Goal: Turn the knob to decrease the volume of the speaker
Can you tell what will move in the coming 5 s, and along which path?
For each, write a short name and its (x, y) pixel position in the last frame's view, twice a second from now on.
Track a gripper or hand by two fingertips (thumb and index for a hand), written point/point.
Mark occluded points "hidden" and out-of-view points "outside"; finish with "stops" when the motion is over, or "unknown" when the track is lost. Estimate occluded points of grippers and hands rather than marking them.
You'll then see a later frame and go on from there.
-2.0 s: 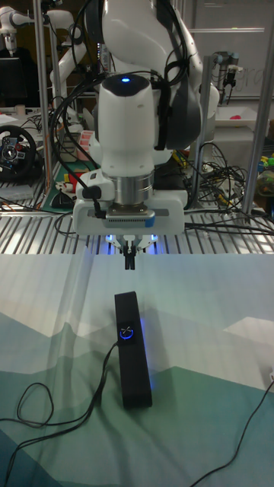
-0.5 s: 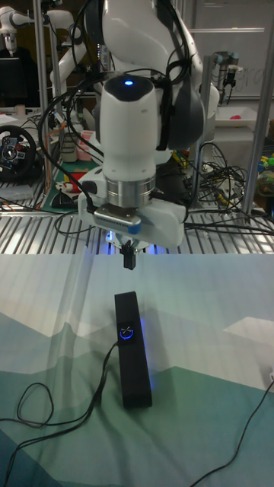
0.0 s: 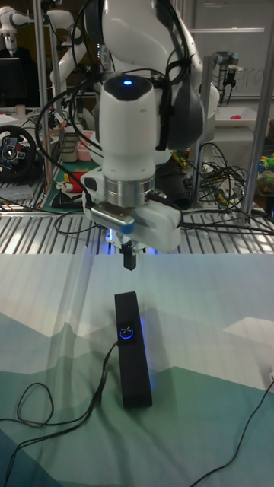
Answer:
robot gripper: (128, 268)/(132, 270) (129, 268)/(132, 270) (129, 269)/(131, 271) (129, 270)/(131, 272) (129, 271)/(130, 273) (129, 271)/(129, 274) (130, 271)/(130, 274) (130, 271)/(130, 274) (131, 273)/(131, 275) (133, 276)/(133, 278) (134, 279)/(135, 281)

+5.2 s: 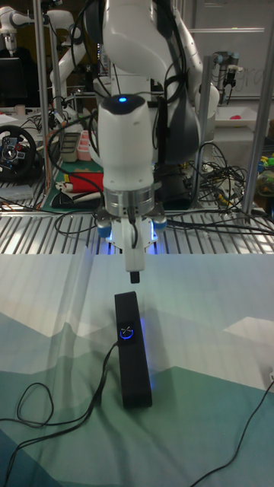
robot gripper: (135, 280)/(135, 282) (135, 290)/(135, 293) (135, 300)/(136, 303) (134, 310)/(135, 312) (133, 318)/(133, 321) (131, 324)/(132, 327) (130, 326)/(131, 329) (129, 327)/(130, 331) (128, 322)/(130, 337) (126, 316)/(131, 343) (126, 316)/(131, 344)

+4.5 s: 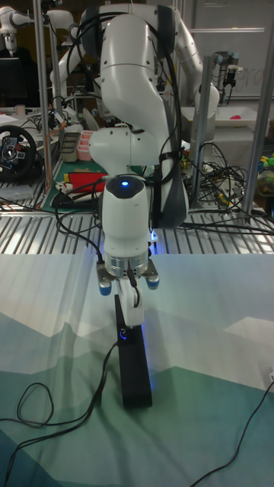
black speaker with blue-lit knob: (133, 348) (133, 348) (132, 348) (130, 347) (128, 347) (130, 345) (133, 342) (135, 339) stops
human hand: outside outside (157, 375)/(124, 388) (159, 375)/(129, 389) (160, 375)/(134, 390) outside outside outside outside outside outside

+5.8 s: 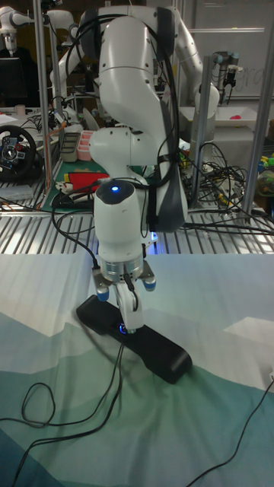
robot gripper: (125, 318)/(132, 346) (125, 322)/(131, 341) (126, 326)/(130, 337) (126, 327)/(129, 336) (126, 327)/(129, 335) (126, 327)/(129, 334) (125, 328)/(129, 333) (124, 328)/(129, 333) (123, 328)/(129, 332) stops

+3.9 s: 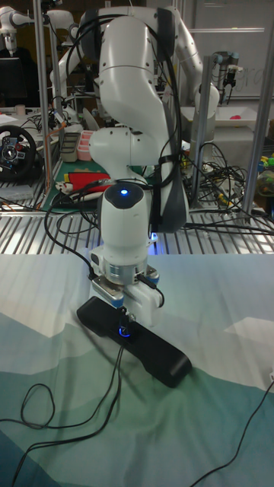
robot gripper: (123, 328)/(129, 333) (122, 329)/(130, 332) (122, 329)/(130, 332) (121, 330)/(131, 332) (121, 330)/(131, 331) (121, 331)/(132, 331) (121, 331)/(132, 330) (121, 331)/(132, 330) (119, 331)/(134, 330) (114, 331)/(139, 329) (109, 330)/(144, 329)

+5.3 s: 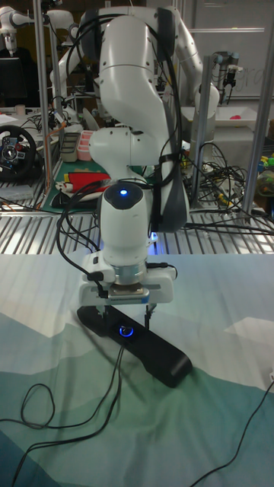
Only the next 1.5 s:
robot gripper: (106, 330)/(147, 329) (109, 323)/(150, 322) (112, 314)/(154, 313) (114, 299)/(157, 299)

